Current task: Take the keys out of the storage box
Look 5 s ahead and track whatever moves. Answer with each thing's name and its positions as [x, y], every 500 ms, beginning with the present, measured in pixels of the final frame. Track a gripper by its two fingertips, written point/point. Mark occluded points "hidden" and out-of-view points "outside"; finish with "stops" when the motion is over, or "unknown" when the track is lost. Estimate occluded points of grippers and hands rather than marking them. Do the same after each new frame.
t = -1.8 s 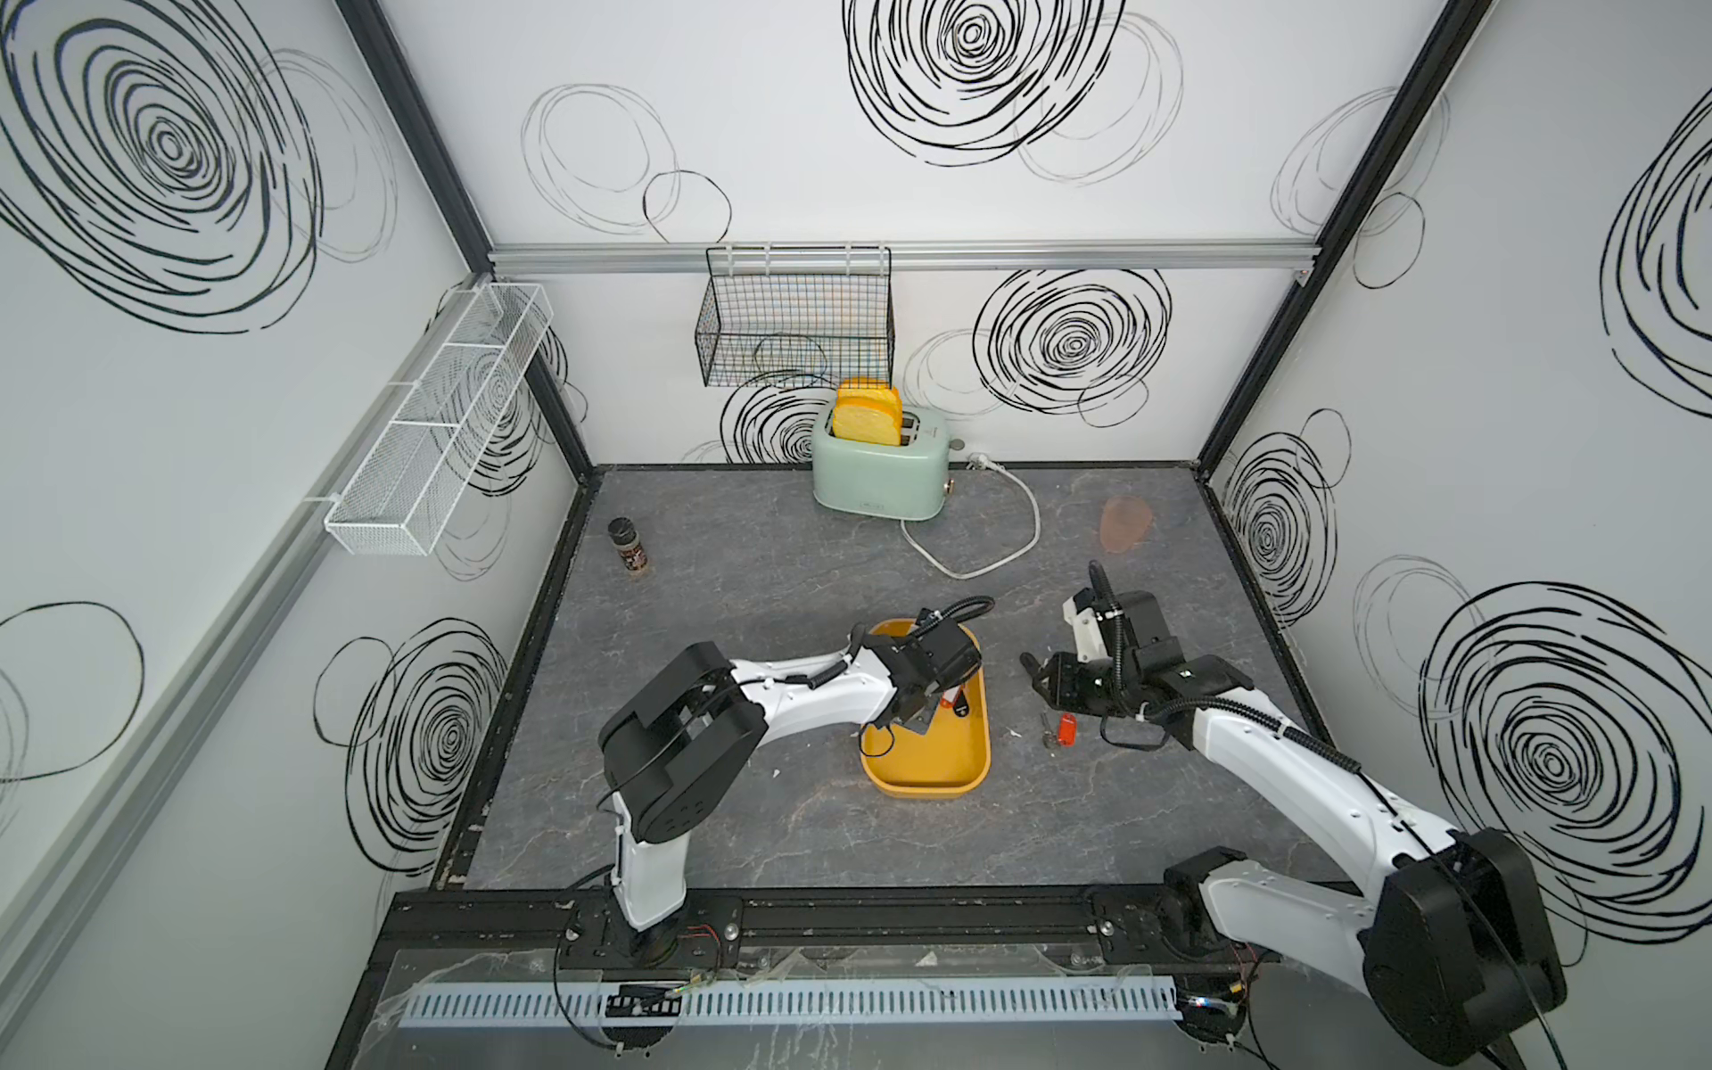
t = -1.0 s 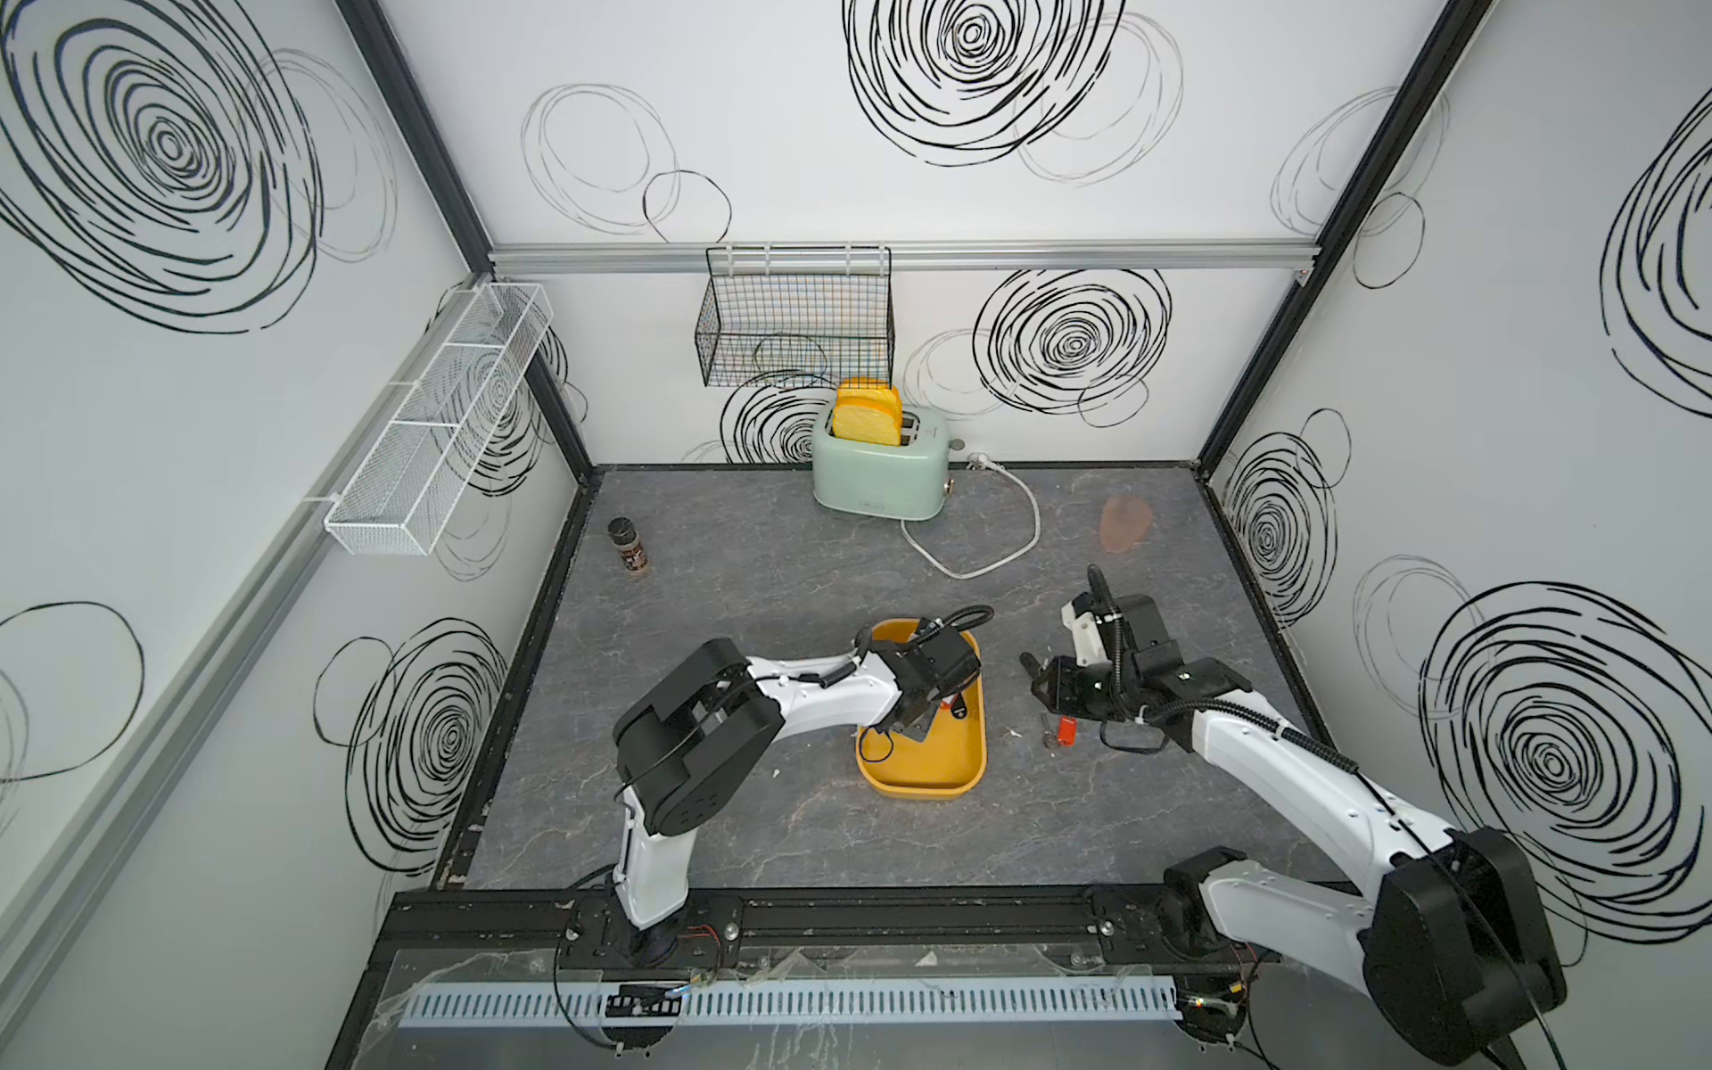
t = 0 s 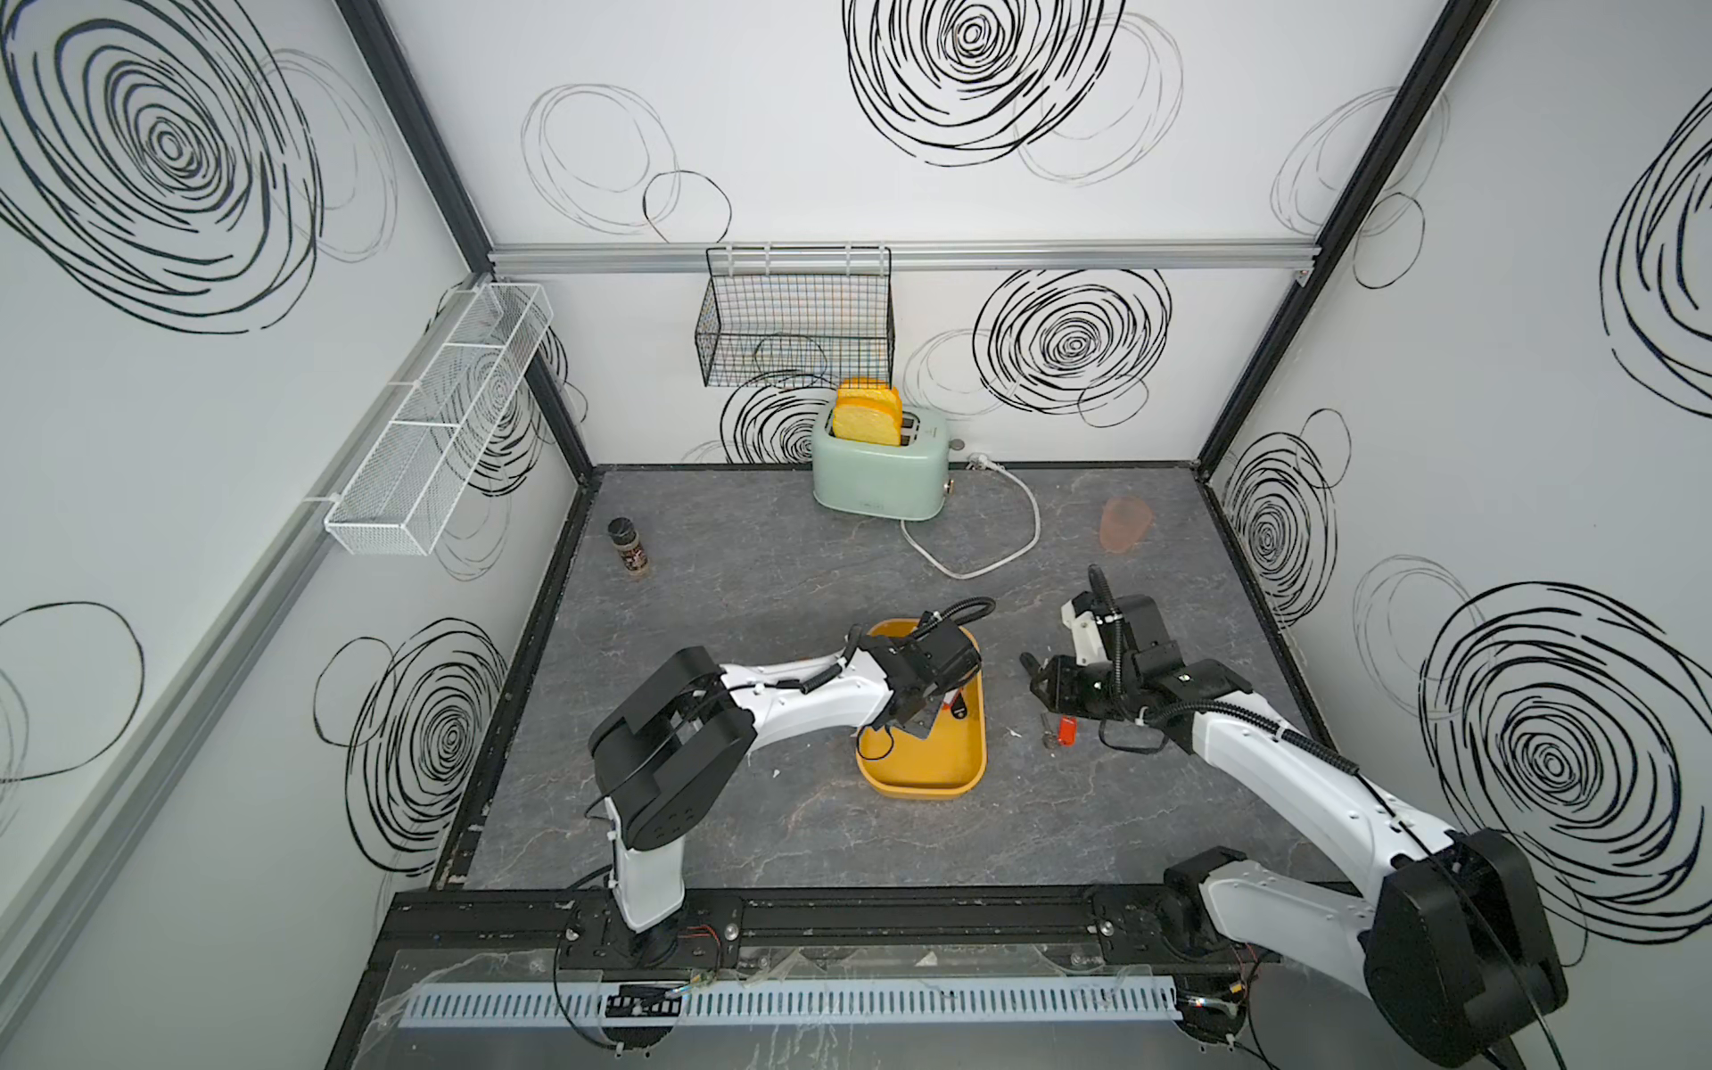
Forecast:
left gripper: [915, 712]/[902, 706] [909, 714]/[902, 709] [907, 714]/[902, 709] [904, 677]/[899, 674] [786, 650]/[781, 650] [754, 666]/[749, 666] [765, 669]/[744, 671] [773, 666]/[754, 677] [790, 674]/[782, 698] stops
right gripper: [1033, 685]/[1041, 706] [1033, 685]/[1041, 706] [1033, 685]/[1041, 706] [1030, 685]/[1038, 706] [1024, 685]/[1033, 706] [1022, 682]/[1030, 704] [1019, 679]/[1027, 701] [974, 663]/[982, 685] [914, 660]/[925, 678] [896, 683]/[912, 699] [894, 693]/[909, 706]

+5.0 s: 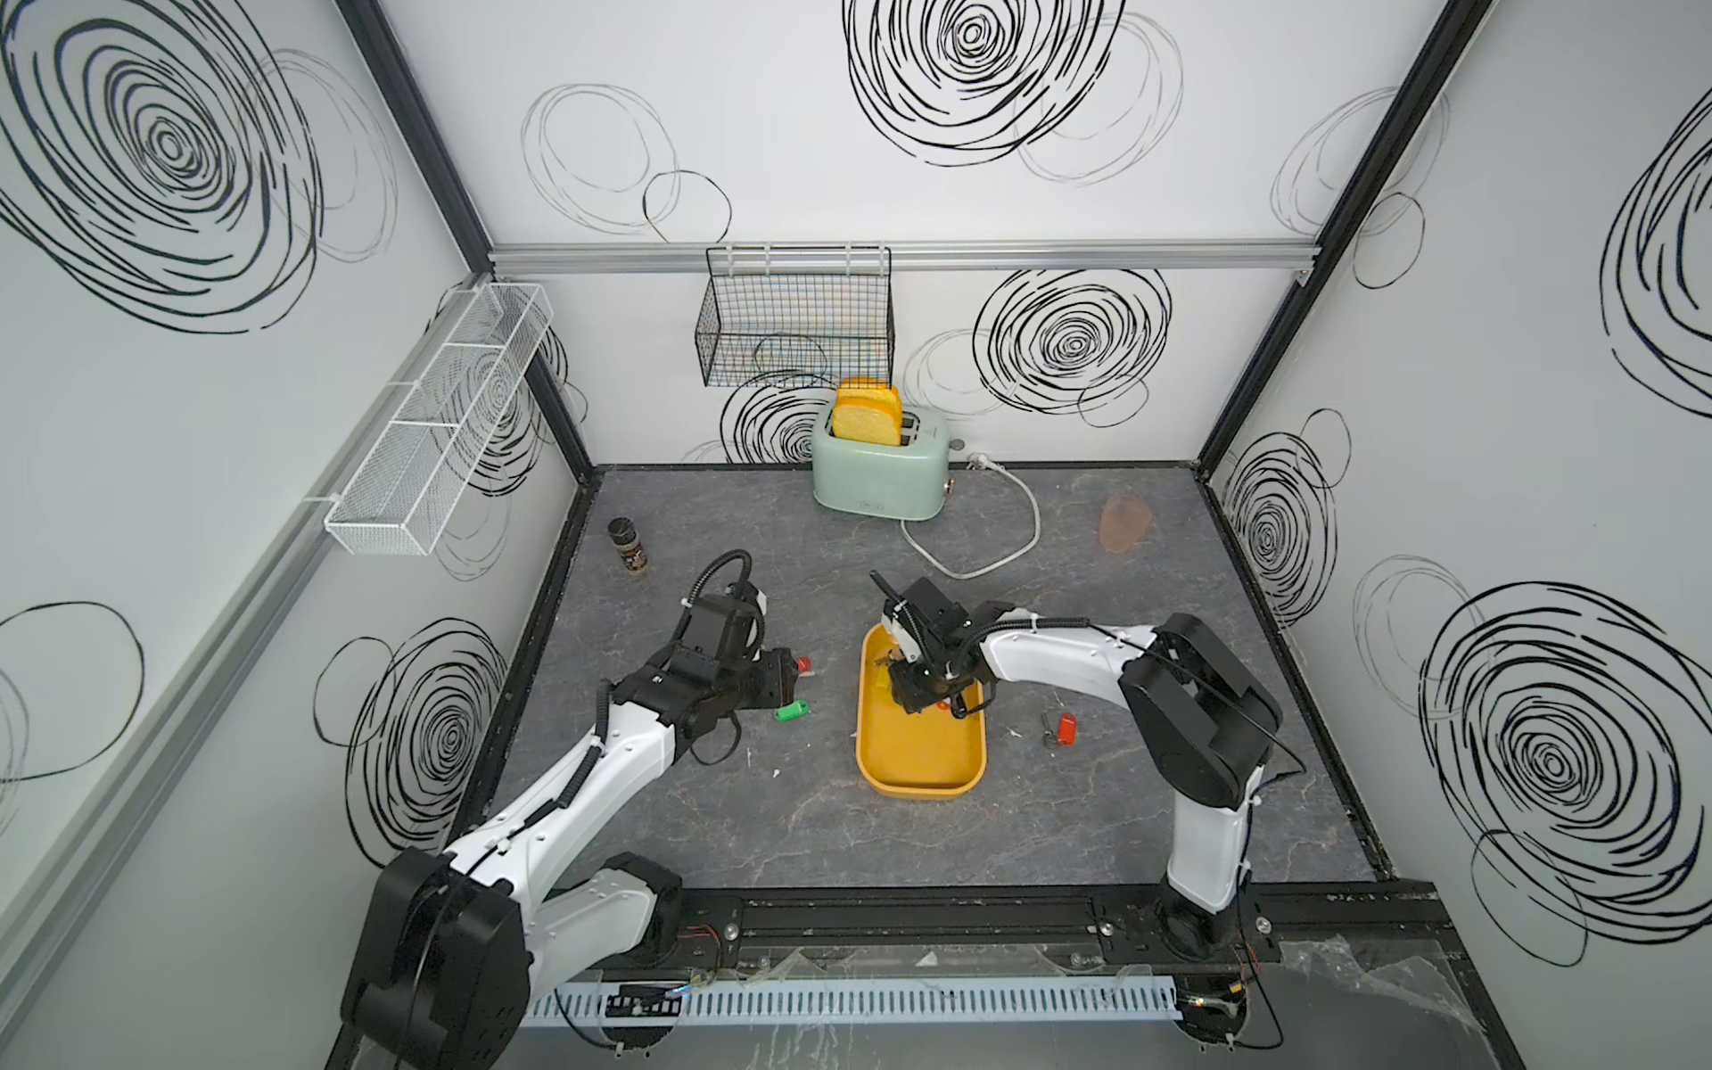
right gripper: [893, 693]/[909, 706] [896, 695]/[905, 704] [899, 697]/[904, 702] [901, 689]/[906, 694] [910, 666]/[915, 671] [1014, 642]/[1017, 650] [1099, 688]/[1099, 696] [1099, 709]/[1103, 717] [1099, 711]/[1107, 730] [1099, 689]/[1105, 710] [1019, 652]/[1025, 674]

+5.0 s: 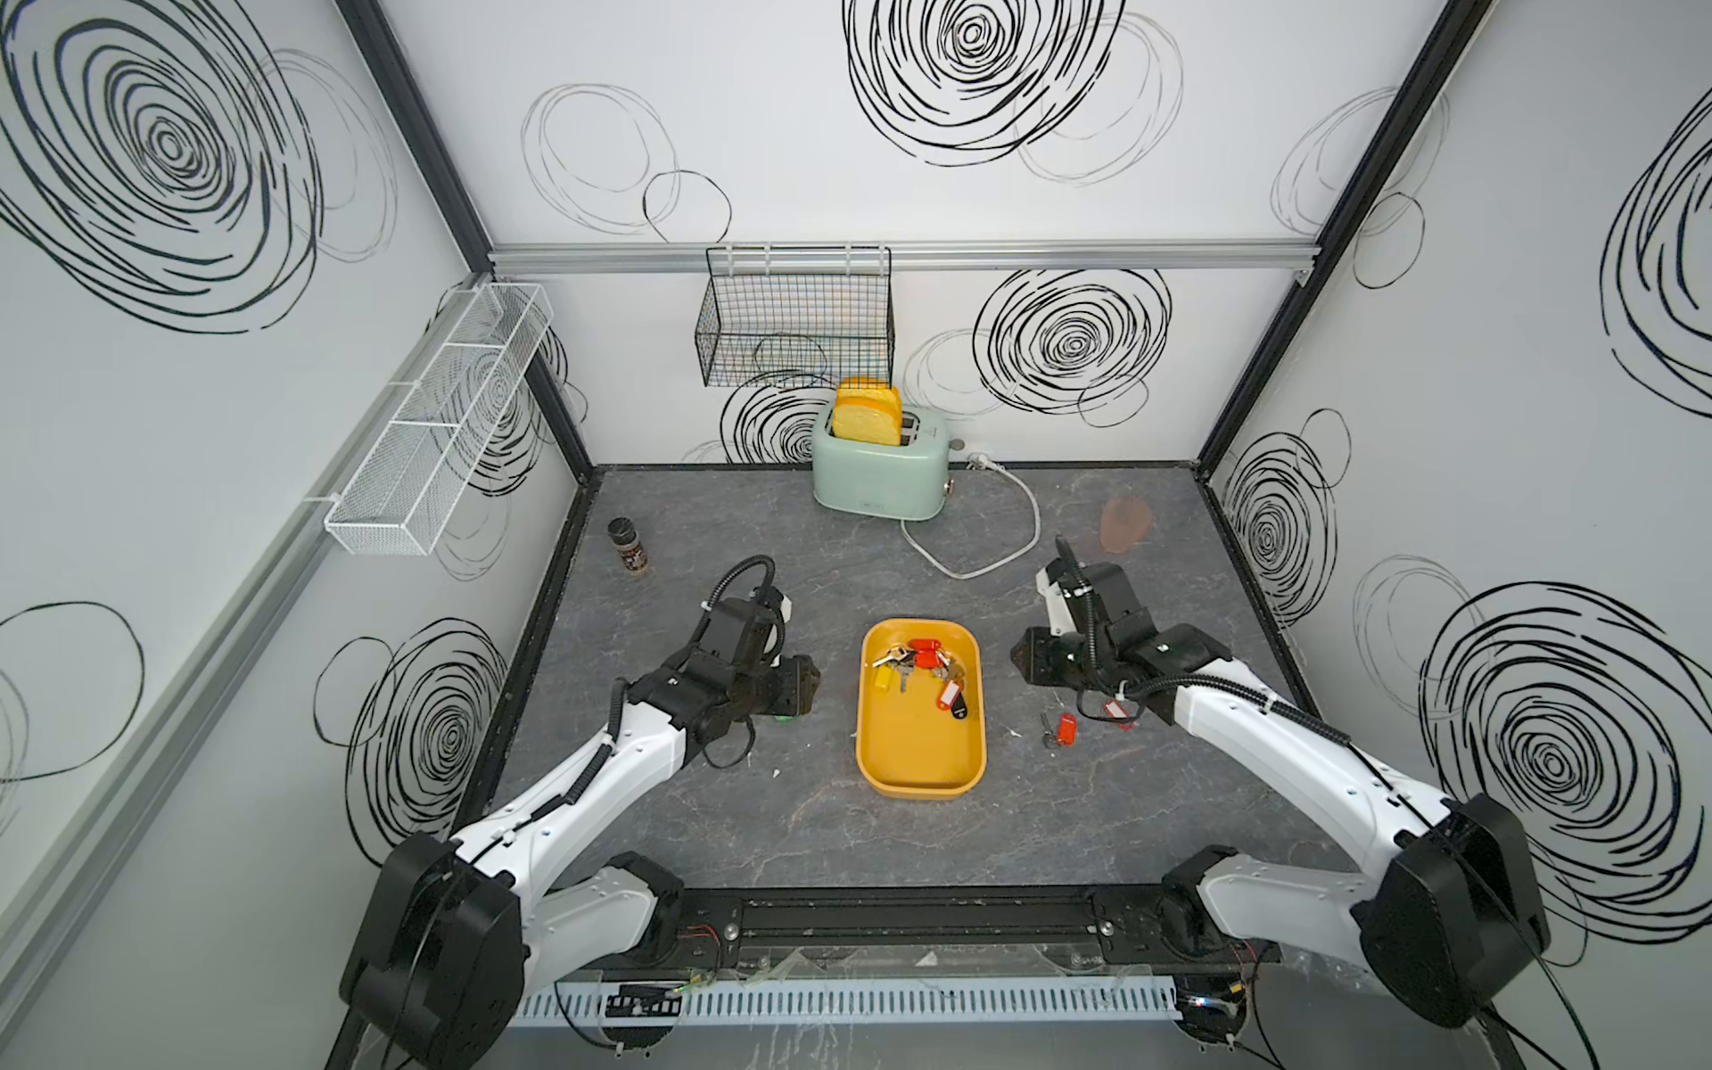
left gripper: [819, 674]/[810, 698] [848, 685]/[840, 706] stops
right gripper: [1014, 650]/[1019, 671] [939, 658]/[950, 677] [935, 677]/[950, 692] [934, 687]/[949, 699] stops

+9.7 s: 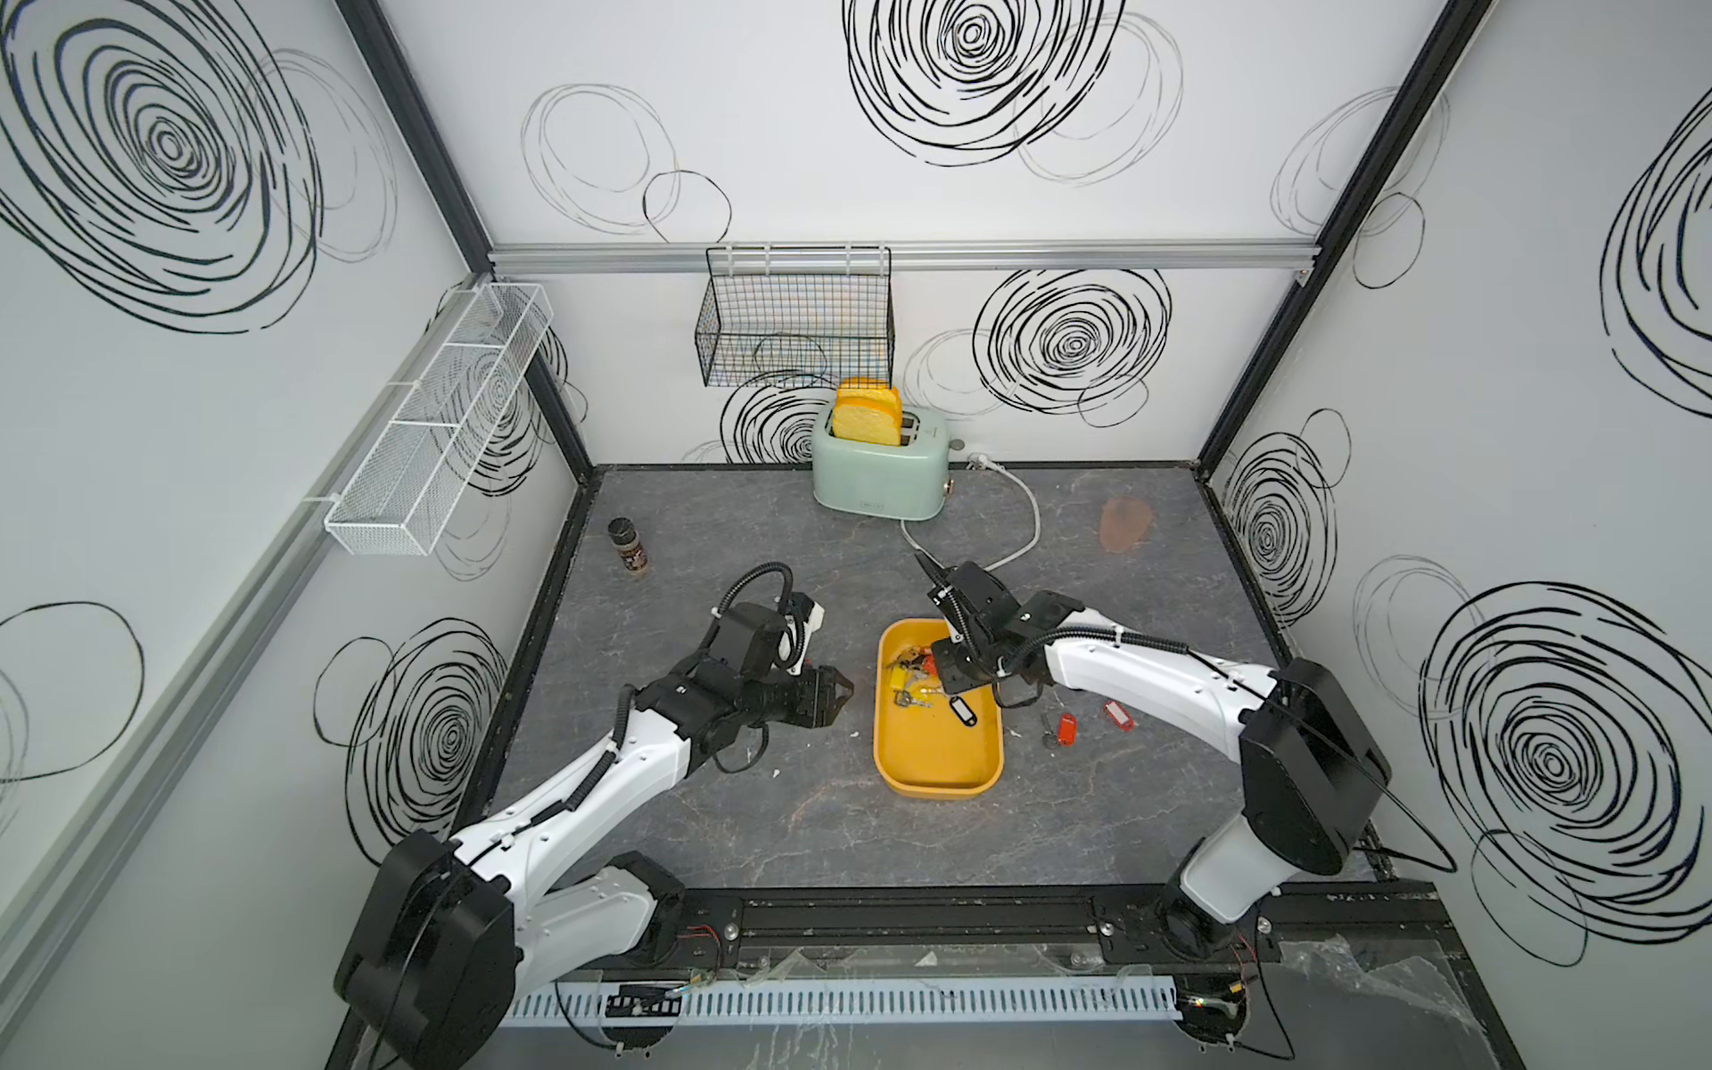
key with black tag: [960, 706] [960, 706] [960, 703] hidden hidden [1086, 776] [1080, 790] [1074, 802] stops
left gripper: [853, 685]/[845, 706] [853, 685]/[845, 706] [853, 685]/[845, 706] [853, 685]/[845, 706] [855, 685]/[847, 706] [856, 685]/[848, 706] [856, 685]/[848, 706] [857, 685]/[849, 706] [874, 683]/[865, 704] [912, 681]/[900, 701] [928, 685]/[912, 701]
right gripper: [942, 679]/[955, 690] [939, 682]/[955, 693] [942, 698]/[953, 706] [951, 689]/[957, 694] [1005, 684]/[1008, 691] [1049, 732]/[1053, 740] [1053, 772]/[1060, 785] [1050, 767]/[1058, 784] [1041, 737]/[1049, 757] [1025, 700]/[1033, 721] [1022, 693]/[1030, 714]

